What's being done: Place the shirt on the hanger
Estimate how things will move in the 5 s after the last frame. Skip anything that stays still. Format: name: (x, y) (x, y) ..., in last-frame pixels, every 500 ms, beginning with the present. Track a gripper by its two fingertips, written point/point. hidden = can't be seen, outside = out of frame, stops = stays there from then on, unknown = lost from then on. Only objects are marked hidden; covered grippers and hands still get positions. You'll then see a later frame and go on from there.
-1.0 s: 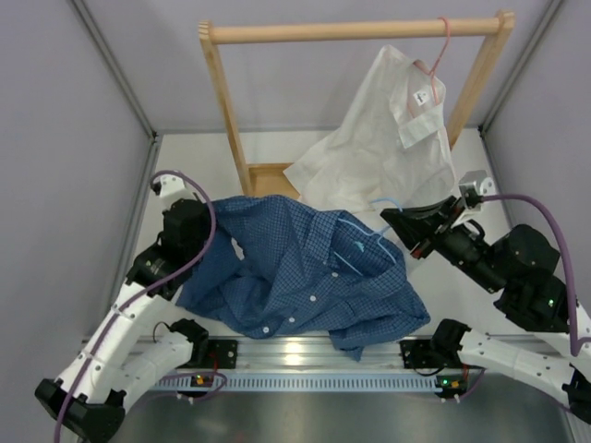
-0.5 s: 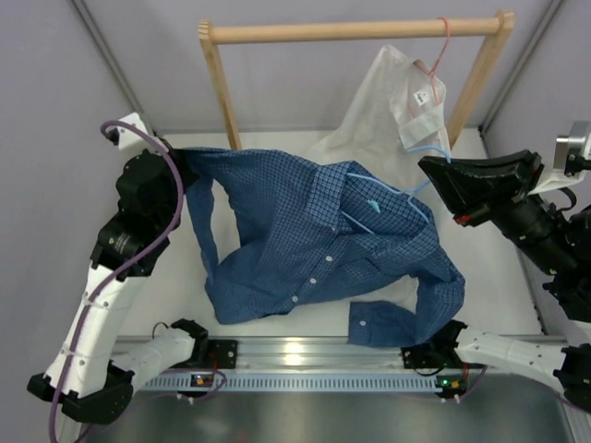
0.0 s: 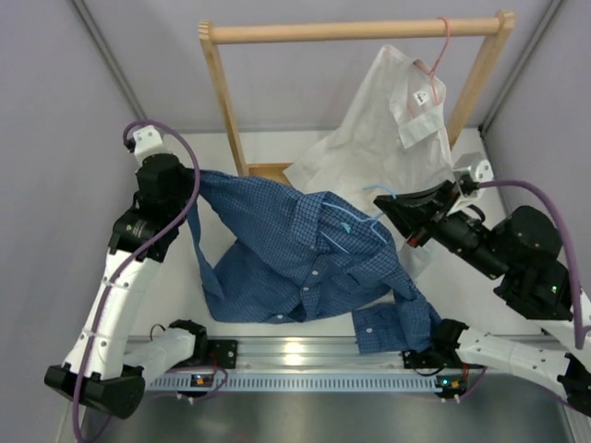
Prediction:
blue checked shirt: (309, 258) (305, 275) (308, 284) (309, 288) (309, 288) (307, 288) (307, 290) (307, 288) (315, 267) (374, 175) (362, 218)
light blue hanger: (356, 227) (353, 250) (354, 264) (355, 264) (352, 259) (348, 260) (342, 272) (345, 262) (370, 221) (442, 102) (377, 141)
robot's left gripper: (176, 176)/(178, 175) (239, 174)/(261, 199) (319, 216)/(315, 252) (328, 237)/(321, 262) (327, 257)/(327, 259) (317, 260)/(316, 261) (311, 269)/(310, 271) (312, 260)/(311, 261) (259, 162)/(289, 191) (177, 201)/(216, 207) (178, 227)/(216, 228)
robot's right gripper: (376, 198)/(376, 197) (362, 223)/(363, 222) (368, 249)/(368, 248) (367, 244)/(367, 243) (364, 232)/(365, 231) (399, 271)/(411, 235) (375, 292)/(376, 272) (371, 279)/(371, 278) (391, 244)/(392, 243) (458, 130)/(460, 130) (371, 178)/(372, 178)

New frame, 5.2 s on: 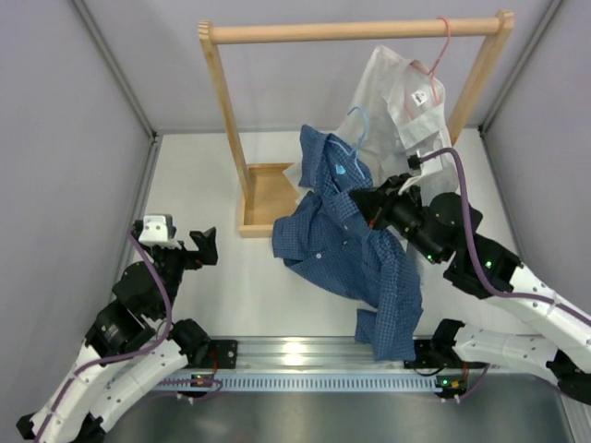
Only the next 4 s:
blue checked shirt: (353, 242) (345, 218) (335, 202) (330, 204) stops
light blue hanger: (345, 164) (340, 116) (324, 79) (313, 78) (314, 82) stops
robot's left gripper: (175, 227)/(213, 228) (161, 229)/(199, 223) (152, 230)/(189, 219) (147, 231)/(184, 218) (149, 231)/(185, 218) (153, 230)/(188, 218) (160, 235)/(196, 226) stops
robot's right gripper: (352, 190)/(353, 190) (344, 145)/(345, 145) (319, 102)/(320, 103) (300, 110)/(302, 110) (283, 110)/(325, 112) (399, 184)/(442, 179) (444, 232)/(486, 230) (459, 234)/(503, 235) (458, 233)/(503, 234)

